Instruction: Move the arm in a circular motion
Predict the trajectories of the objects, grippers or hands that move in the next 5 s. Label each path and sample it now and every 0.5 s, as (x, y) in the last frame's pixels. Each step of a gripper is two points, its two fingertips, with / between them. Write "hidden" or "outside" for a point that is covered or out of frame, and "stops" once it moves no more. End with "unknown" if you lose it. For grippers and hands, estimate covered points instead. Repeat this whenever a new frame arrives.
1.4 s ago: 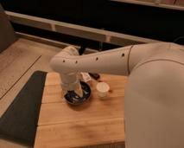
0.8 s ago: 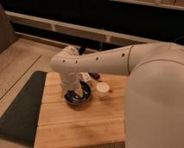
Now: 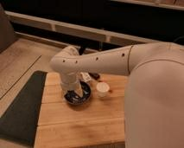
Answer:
robot gripper: (64, 99)/(82, 97) (64, 99)/(82, 97) (70, 93)/(89, 92) (82, 84)/(100, 81) (93, 76)/(111, 73) (104, 70)/(121, 66) (98, 59)/(114, 55) (81, 62)/(97, 58) (74, 72)/(89, 67) (83, 77)/(100, 73) (102, 73)/(120, 70)

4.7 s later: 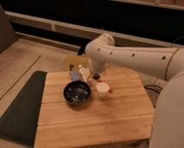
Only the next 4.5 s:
robot gripper: (87, 79)/(105, 75) (111, 69)/(130, 67) (105, 60)/(121, 56) (93, 69)/(109, 65) (81, 78)/(97, 73) (82, 83)/(99, 78) (102, 78)/(119, 72) (103, 69)/(120, 64) (83, 63)/(98, 59) (64, 73)/(80, 69)

